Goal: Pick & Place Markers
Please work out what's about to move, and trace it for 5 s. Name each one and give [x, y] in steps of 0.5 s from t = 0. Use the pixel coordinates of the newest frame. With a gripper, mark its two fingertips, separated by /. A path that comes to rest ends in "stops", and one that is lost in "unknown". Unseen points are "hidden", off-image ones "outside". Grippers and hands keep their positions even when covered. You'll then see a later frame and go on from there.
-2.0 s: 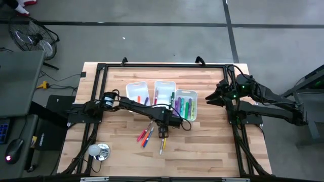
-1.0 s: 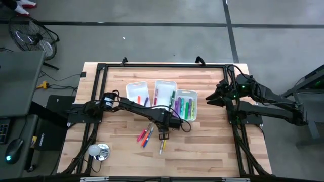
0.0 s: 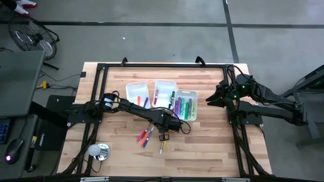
robot's left gripper: [164, 124]/[164, 126] [164, 125]/[164, 126] [161, 125]/[162, 126] [163, 121]/[163, 122] [155, 109]/[156, 110] [138, 98]/[139, 99] [139, 98]/[140, 98] [142, 95]/[143, 95] [144, 98]/[145, 98] [143, 98]/[145, 98] [142, 96]/[147, 96]

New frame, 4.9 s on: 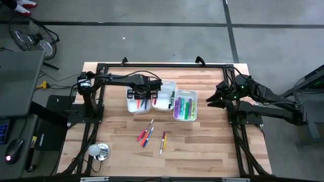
robot's left gripper: [142, 97]/[146, 98] [139, 95]/[144, 97] [136, 112]/[141, 115] [134, 131]/[139, 134] [133, 136]/[137, 138] [138, 131]/[142, 133] [138, 132]/[143, 135] [137, 134]/[142, 136] [133, 137]/[138, 140] [135, 136]/[139, 139] [136, 135]/[140, 138]

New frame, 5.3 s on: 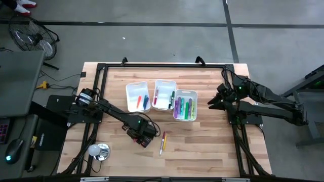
pink marker: [138, 136] [138, 136] [138, 136] [138, 136] [138, 136] [138, 136] [138, 136] [138, 135] [139, 132] [140, 108] [140, 99]
robot's left gripper: [136, 135]/[140, 138] [136, 135]/[139, 139] [136, 136]/[140, 139] [137, 134]/[141, 137] [138, 132]/[142, 135] [137, 133]/[139, 135] [137, 134]/[138, 135] [137, 133]/[138, 134] [140, 129]/[140, 130] [143, 108]/[144, 108] [140, 92]/[141, 92]

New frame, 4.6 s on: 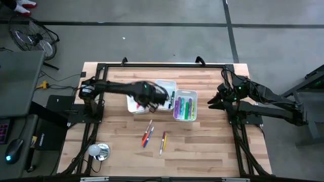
robot's left gripper: [142, 100]/[142, 101] [140, 92]/[141, 92] [138, 102]/[139, 102] [140, 103]/[141, 103] [138, 101]/[144, 102] [139, 97]/[145, 98] [144, 114]/[150, 116] [147, 124]/[153, 126] [145, 126]/[150, 129] [143, 126]/[149, 129] [142, 129]/[146, 132]

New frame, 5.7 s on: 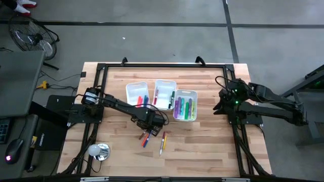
white marker with brown cap: [144, 133] [144, 133] [144, 133] [145, 134] [145, 134] [149, 131] [158, 125] [165, 109] [166, 98] [164, 100] [157, 100]
robot's left gripper: [142, 131]/[146, 134] [145, 133]/[148, 135] [143, 134]/[147, 136] [144, 134]/[145, 134] [145, 133]/[146, 133] [149, 128]/[150, 128] [160, 122]/[161, 123] [168, 105]/[168, 106] [167, 92]/[167, 92] [164, 96]/[165, 96] [164, 97]/[166, 98]

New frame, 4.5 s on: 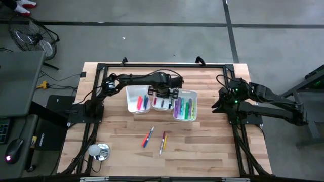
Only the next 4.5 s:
robot's left gripper: [164, 96]/[165, 96] [164, 97]/[166, 98] [161, 95]/[164, 96] [154, 112]/[156, 113] [149, 125]/[153, 127] [148, 126]/[154, 129] [149, 127]/[155, 131] [147, 131]/[152, 135] [148, 134]/[152, 137] [151, 136]/[155, 138]

